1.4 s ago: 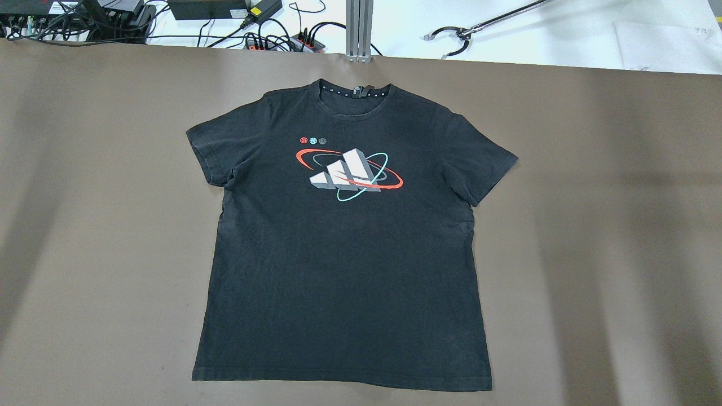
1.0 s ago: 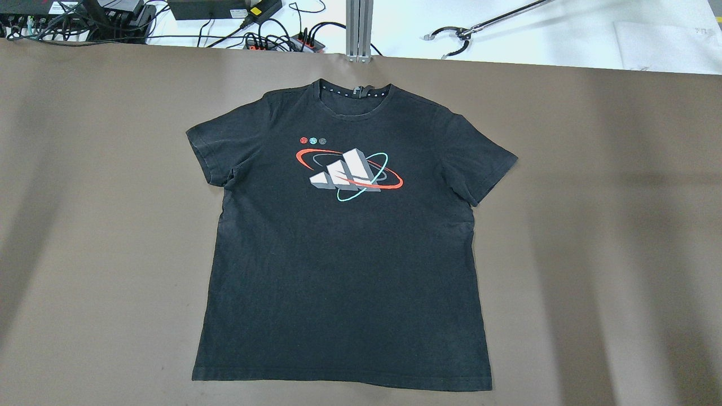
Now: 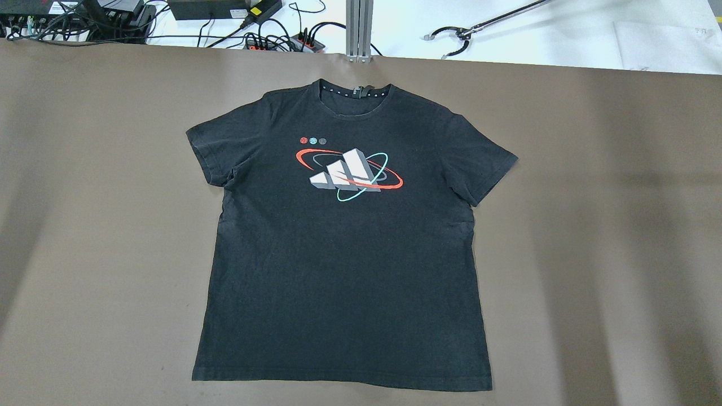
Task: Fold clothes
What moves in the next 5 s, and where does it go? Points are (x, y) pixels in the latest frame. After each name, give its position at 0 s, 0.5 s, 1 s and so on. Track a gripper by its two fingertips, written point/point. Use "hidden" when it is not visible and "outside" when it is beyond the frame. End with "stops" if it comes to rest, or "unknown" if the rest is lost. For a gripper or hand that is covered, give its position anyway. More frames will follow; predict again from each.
robot's right gripper: outside outside (587, 167)/(625, 163) (535, 164)/(566, 169) (514, 159)/(537, 166) (509, 158)/(528, 164) (512, 157)/(512, 157) (496, 158)/(496, 158) (446, 167)/(446, 167) (425, 151)/(425, 151) (416, 144)/(416, 144)

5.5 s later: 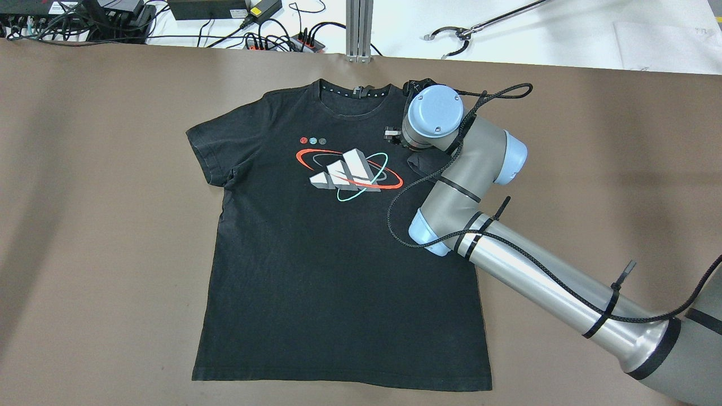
robot's left gripper: outside outside (79, 116)/(107, 128) (158, 123)/(176, 131) (174, 128)/(188, 134) (186, 130)/(199, 135) (198, 129)/(199, 129) (218, 130)/(219, 130) (267, 133)/(268, 134) (293, 126)/(294, 126) (292, 131)/(310, 131)
robot's right gripper: (404, 145)/(414, 146) (374, 148)/(409, 156) (366, 165)/(402, 172) (364, 172)/(400, 180) (367, 175)/(403, 182) (368, 175)/(404, 183) (369, 175)/(405, 183) (371, 176)/(407, 183) (373, 177)/(409, 184) (373, 178)/(409, 185) (378, 180)/(414, 187)

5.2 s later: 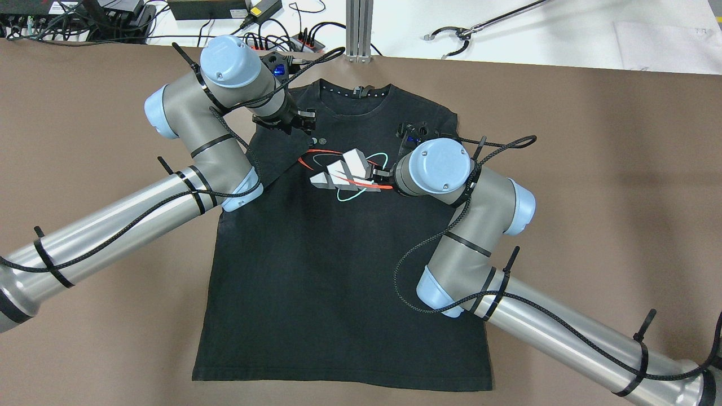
robot's left gripper: (288, 136)/(320, 134) (259, 215)/(295, 210) (211, 284)/(249, 274) (201, 290)/(240, 279) (200, 289)/(239, 278) (199, 290)/(238, 279) (198, 291)/(238, 280) (186, 335)/(223, 322) (185, 360)/(208, 352) (188, 376)/(206, 369) (188, 379)/(204, 373)
robot's right gripper: (382, 183)/(418, 191) (402, 233)/(438, 246) (433, 322)/(471, 339) (465, 371)/(499, 388) (476, 380)/(503, 393) (483, 385)/(497, 391) (488, 389)/(489, 389) (487, 394)/(487, 394) stops

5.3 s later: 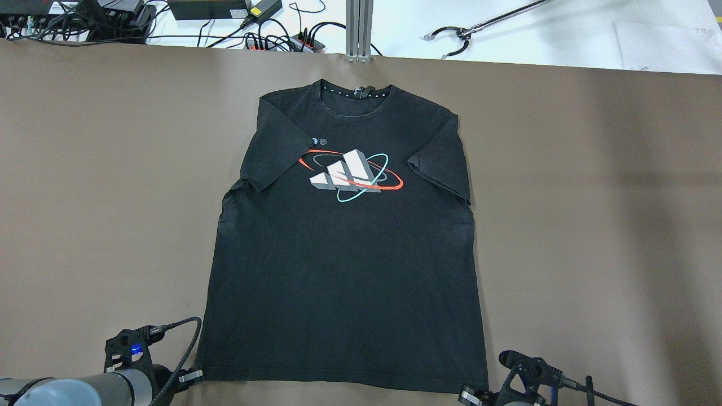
black printed T-shirt: (347, 241) (347, 241) (346, 251) (347, 243) (352, 208) (353, 190) (352, 182) (350, 177) stops
robot's left gripper: (195, 376)/(199, 375) (200, 377)/(200, 377) (190, 377)/(190, 377) (221, 292)/(222, 292) (223, 212)/(224, 211) (215, 178)/(215, 178) (212, 151)/(213, 151) (216, 129)/(216, 129) (200, 144)/(201, 144) (200, 139)/(200, 138) (218, 118)/(218, 118)
robot's right gripper: (486, 395)/(487, 395) (486, 395)/(487, 395) (491, 402)/(491, 402) (476, 341)/(476, 341) (488, 244)/(488, 244) (491, 180)/(492, 180) (497, 138)/(498, 138) (484, 122)/(484, 122) (496, 139)/(496, 139) (502, 135)/(503, 135) (495, 128)/(495, 128)

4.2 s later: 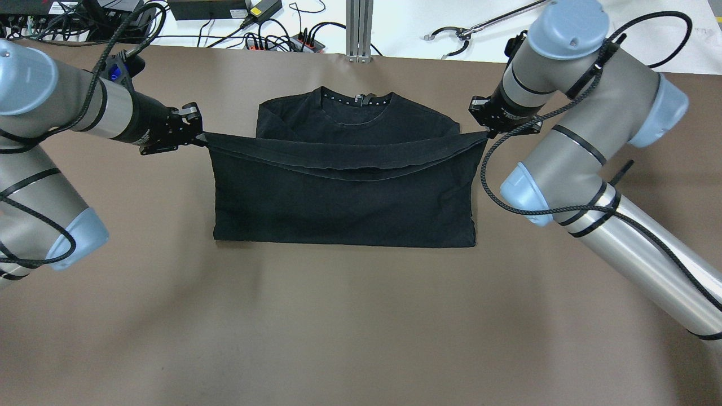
black printed T-shirt: (351, 175) (350, 174) (350, 172) (350, 170) (351, 168) (351, 168) (351, 168) (351, 168) (351, 168) (355, 174) (371, 210)
robot's left gripper: (195, 149)/(195, 149) (205, 133)/(206, 132) (224, 112)/(225, 112) (232, 102)/(232, 101) (223, 102)/(239, 92) (222, 100)/(240, 89) (224, 99)/(242, 87) (219, 102)/(237, 90) (212, 106)/(230, 93) (212, 110)/(231, 98) (214, 114)/(232, 102)
robot's right gripper: (504, 143)/(504, 143) (500, 132)/(500, 132) (491, 126)/(491, 126) (486, 119)/(486, 119) (471, 109)/(488, 115) (461, 128)/(491, 142) (462, 213)/(490, 228) (461, 234)/(484, 245) (463, 233)/(470, 237) (471, 258)/(472, 258) (456, 385)/(457, 385)

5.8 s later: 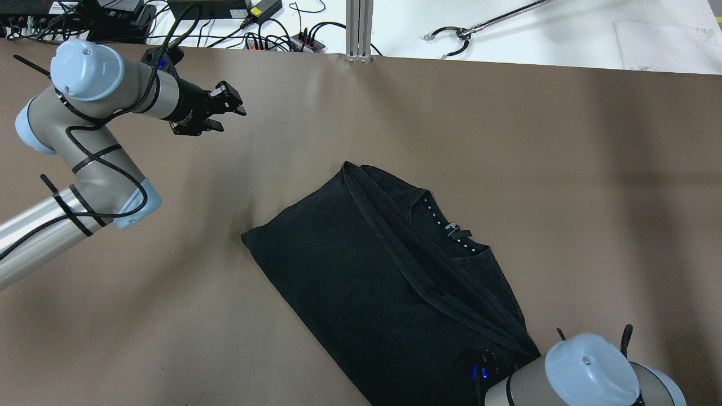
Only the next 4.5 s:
black printed T-shirt: (395, 295) (395, 295) (395, 295) (395, 295) (395, 295) (384, 291) (360, 265) (356, 238) (352, 223) (351, 220)
robot's left gripper: (225, 151)/(246, 136) (233, 219)/(257, 204) (241, 242)/(264, 228) (241, 250)/(264, 237) (244, 241)/(252, 237) (227, 222)/(227, 222) (240, 160)/(240, 160) (293, 96)/(293, 95) (305, 78)/(307, 77) (284, 85)/(309, 73)
robot's right gripper: outside (404, 386)/outside (410, 358)/(451, 381) (413, 351)/(454, 375) (415, 350)/(456, 374) (416, 348)/(457, 371) (419, 330)/(458, 354) (423, 314)/(461, 339) (424, 304)/(461, 328) (397, 294)/(435, 313)

